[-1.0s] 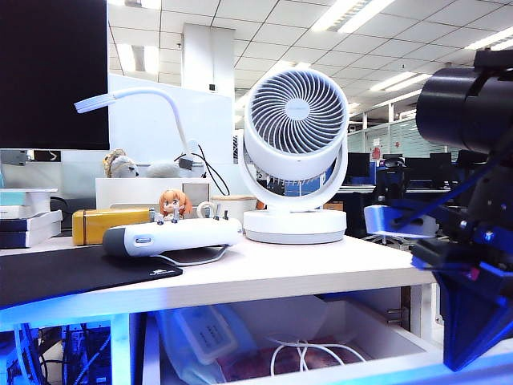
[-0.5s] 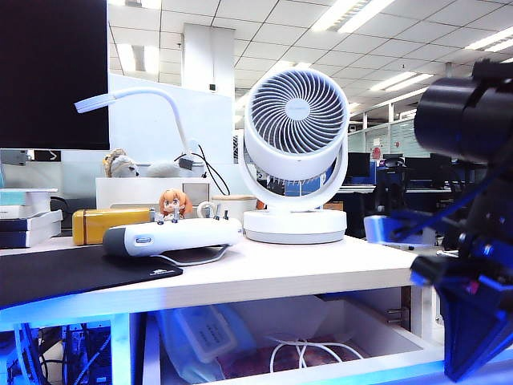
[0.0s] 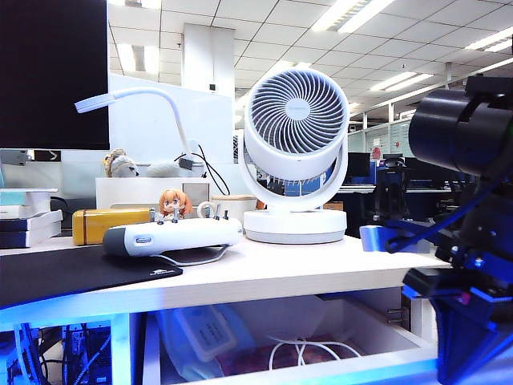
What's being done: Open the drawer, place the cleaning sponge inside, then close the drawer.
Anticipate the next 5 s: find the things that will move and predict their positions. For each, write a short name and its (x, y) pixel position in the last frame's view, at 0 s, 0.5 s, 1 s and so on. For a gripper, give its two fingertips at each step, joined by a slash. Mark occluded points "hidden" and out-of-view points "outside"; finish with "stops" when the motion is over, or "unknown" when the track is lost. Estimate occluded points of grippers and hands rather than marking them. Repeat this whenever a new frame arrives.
white desk drawer: (308, 354) (306, 351) (304, 348) (300, 344) (291, 343) (281, 341) stops
robot's left gripper: outside outside outside outside outside outside outside outside (23, 28)/(25, 27) outside outside
robot's right gripper: outside (427, 366)/(430, 366) (420, 341)/(423, 341) (390, 331)/(392, 330) (363, 314)/(366, 313) (364, 306)/(366, 306) (368, 166)/(370, 167) outside outside outside outside

